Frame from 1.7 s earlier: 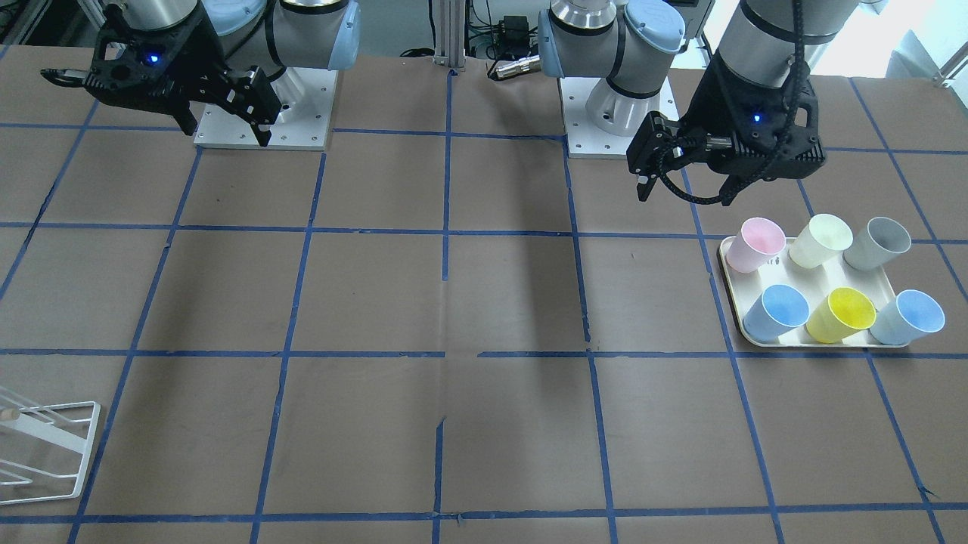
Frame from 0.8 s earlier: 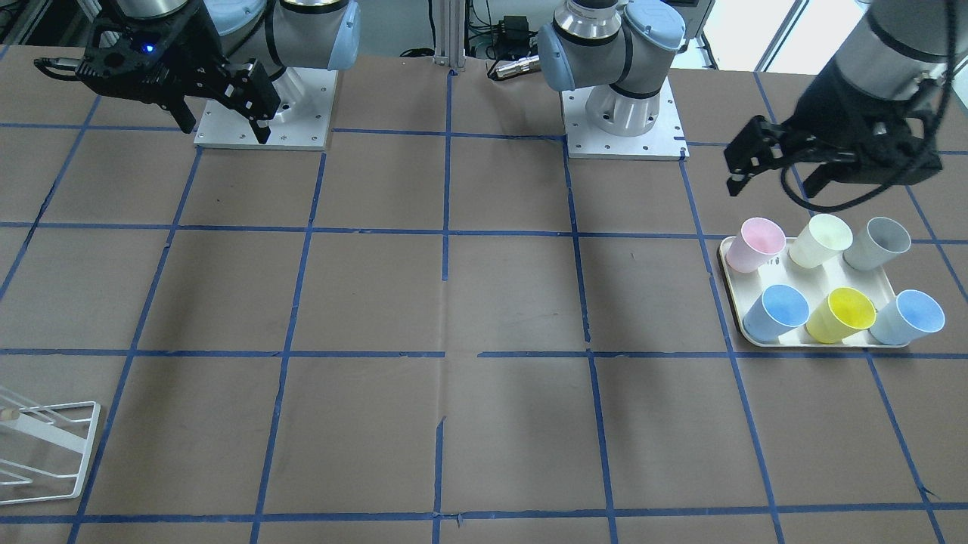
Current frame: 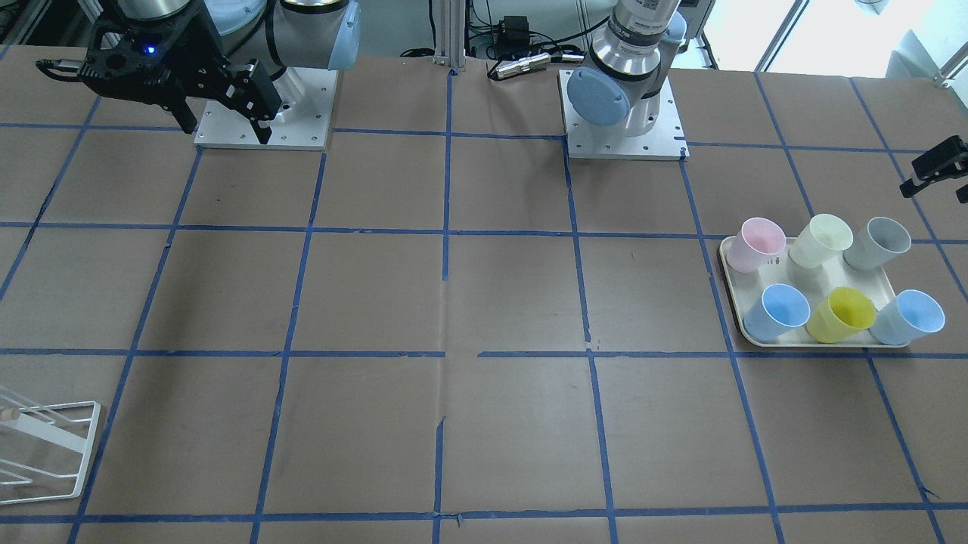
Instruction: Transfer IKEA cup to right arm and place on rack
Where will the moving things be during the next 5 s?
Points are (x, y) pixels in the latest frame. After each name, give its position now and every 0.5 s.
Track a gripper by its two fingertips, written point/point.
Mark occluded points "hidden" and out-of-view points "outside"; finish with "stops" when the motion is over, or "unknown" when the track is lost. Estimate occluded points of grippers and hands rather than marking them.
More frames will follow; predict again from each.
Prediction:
grey cup: (877, 243) (877, 243) (877, 243) (877, 243) (877, 243) (877, 242) (885, 233) (904, 212) (901, 191) (797, 169) (684, 126)
robot's left gripper: (954, 198)/(902, 194) outside/(919, 220) (955, 240)/(908, 230) (940, 245)/(894, 236) (929, 245)/(888, 236) (915, 247)/(891, 242) (900, 242)/(898, 242) (914, 224)/(912, 223) (950, 192)/(948, 192) (844, 184)/(843, 182) (705, 147)/(704, 145)
robot's right gripper: (264, 142)/(198, 133) (266, 143)/(199, 134) (275, 135)/(209, 129) (358, 111)/(303, 130) (417, 61)/(380, 106) (405, 52)/(397, 106) (397, 51)/(404, 109) (398, 40)/(409, 104) (395, 42)/(409, 105) stops

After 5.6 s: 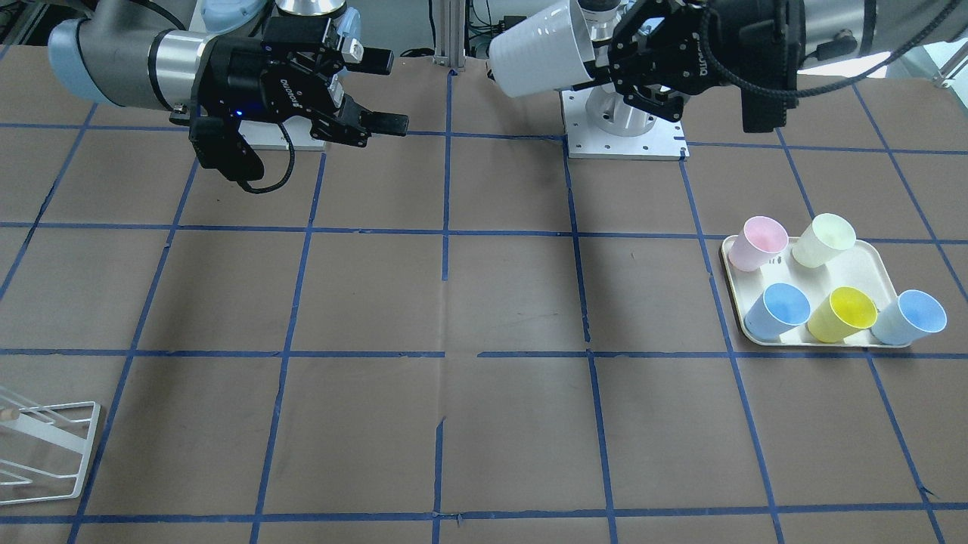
grey cup: (541, 50) (502, 45) (463, 40) (445, 36) (440, 34) (438, 32) (435, 33) (432, 34) (428, 36) (367, 79) (299, 126)
robot's left gripper: (569, 81)/(568, 78) (516, 70)/(516, 67) (483, 72)/(482, 69) (469, 68)/(469, 65) (465, 65)/(464, 62) (464, 64)/(463, 61) (464, 64)/(464, 61) (465, 69)/(463, 55) (490, 101)/(479, 13) (523, 134)/(500, 65) (582, 193)/(534, 156)
robot's right gripper: (389, 70)/(405, 125) (388, 67)/(405, 120) (389, 62)/(407, 110) (392, 35)/(410, 85) (395, 24)/(413, 73) (400, 23)/(416, 64) (406, 28)/(419, 60) (408, 30)/(420, 58) (398, 34)/(412, 63) (328, 72)/(349, 97) (288, 126)/(283, 140)

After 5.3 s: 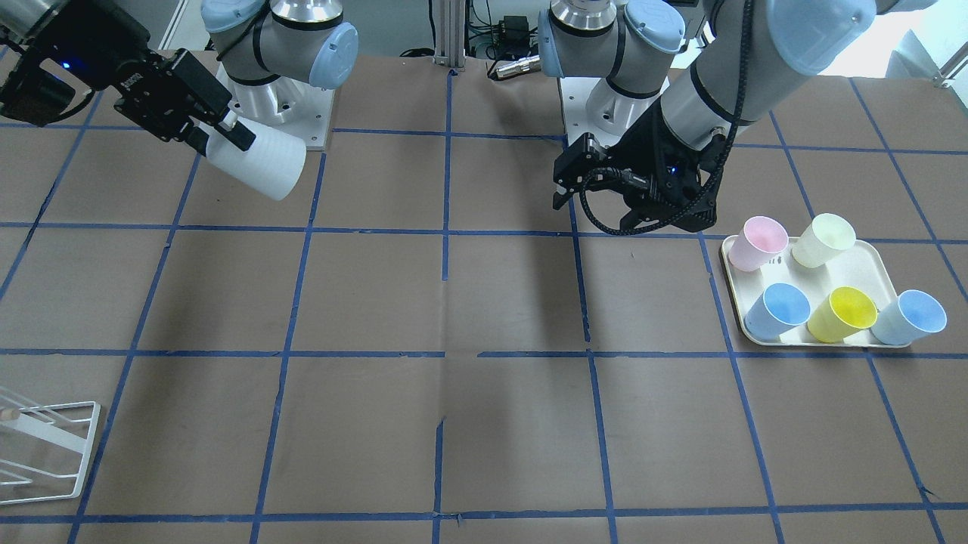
grey cup: (257, 156) (157, 201) (60, 247) (7, 299) (2, 335) (2, 353) (4, 366) (10, 371) (17, 375) stops
robot's left gripper: (615, 226)/(555, 203) (656, 231)/(585, 226) (688, 217)/(614, 216) (696, 196)/(622, 195) (696, 191)/(623, 189) (704, 190)/(630, 189) (705, 189)/(632, 189) (706, 189)/(633, 189) (713, 188)/(641, 189) stops
robot's right gripper: (254, 147)/(230, 157) (176, 180)/(130, 188) (79, 234)/(26, 236) outside outside outside outside (4, 362)/outside (22, 371)/outside (28, 373)/outside (30, 369)/outside

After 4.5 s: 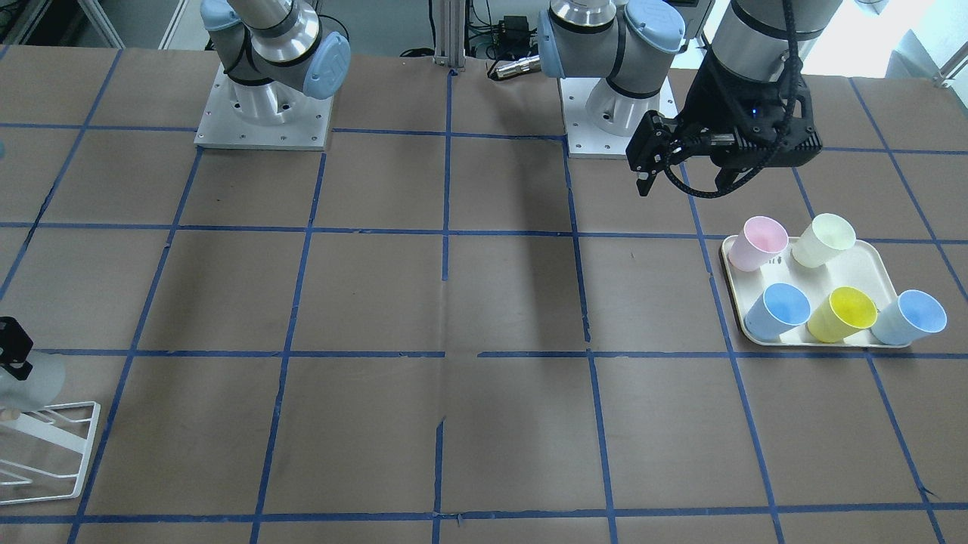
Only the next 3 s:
robot's right gripper: (28, 372)/outside (31, 369)/outside (24, 326)/outside (90, 228)/(21, 222) (199, 192)/(125, 188) (270, 162)/(198, 160) (274, 153)/(204, 150)

